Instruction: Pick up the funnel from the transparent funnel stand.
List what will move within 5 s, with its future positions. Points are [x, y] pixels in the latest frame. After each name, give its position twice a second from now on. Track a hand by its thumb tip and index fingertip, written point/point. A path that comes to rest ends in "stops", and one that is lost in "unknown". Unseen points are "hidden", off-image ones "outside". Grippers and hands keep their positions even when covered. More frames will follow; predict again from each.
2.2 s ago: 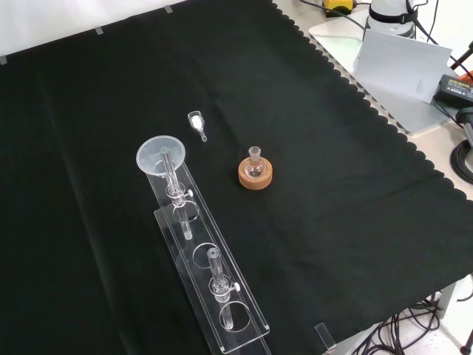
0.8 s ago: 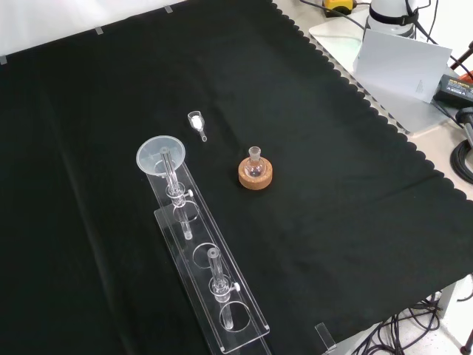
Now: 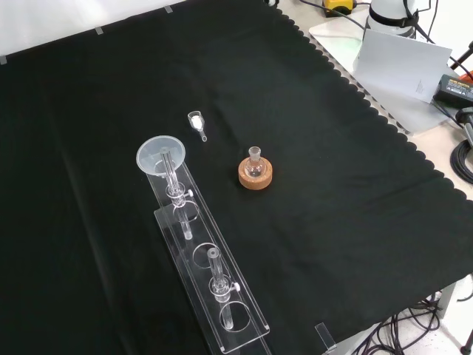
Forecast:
five-fingered robot hand: [271, 4]/[186, 0] [262, 30]/[176, 5] [265, 58]/[178, 40] [269, 86]/[180, 74] [255, 102]/[171, 93] [229, 115]/[148, 101] [207, 118]/[126, 97] [193, 135]/[111, 115] [198, 154]/[116, 142] [200, 162]/[119, 154] [201, 165]/[120, 157]

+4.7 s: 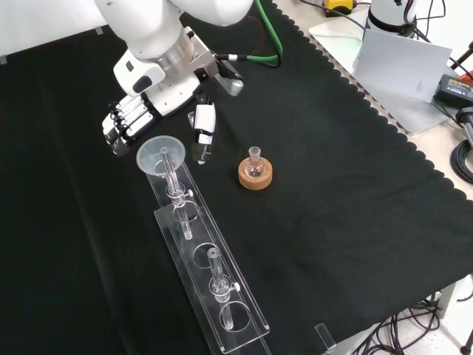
five-fingered robot hand: [200, 163]/[120, 155] [201, 166]/[120, 159] [203, 168]/[123, 163] [204, 169]/[123, 163] [199, 169]/[118, 162] [195, 169]/[115, 162] [195, 169]/[115, 163] [193, 170]/[114, 165] [193, 173]/[114, 168] stops

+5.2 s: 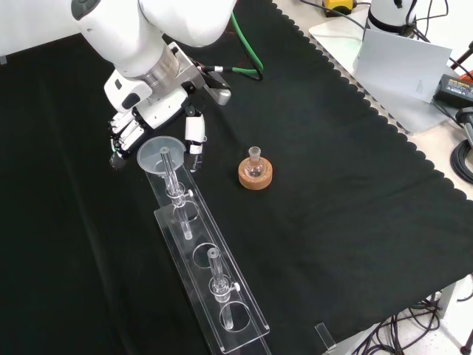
translucent plastic funnel: [161, 158] [161, 158] [162, 158] [162, 157] [162, 157] [163, 157] [164, 157] [166, 157] [168, 153] [169, 145] [172, 136]
five-fingered robot hand: [192, 172]/[117, 167] [195, 173]/[120, 171] [194, 173]/[124, 172] [195, 173]/[126, 171] [195, 172]/[129, 171] [195, 172]/[131, 171] [197, 170]/[134, 168] [199, 168]/[137, 165] [201, 164]/[139, 159] [204, 156]/[141, 151] [208, 147]/[144, 142]

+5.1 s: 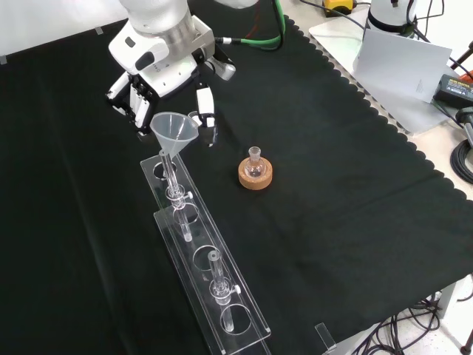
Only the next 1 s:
translucent plastic funnel: [173, 135] [175, 120] [183, 102]
five-fingered robot hand: [209, 145]/[145, 140] [211, 132]/[147, 125] [220, 112]/[154, 104]

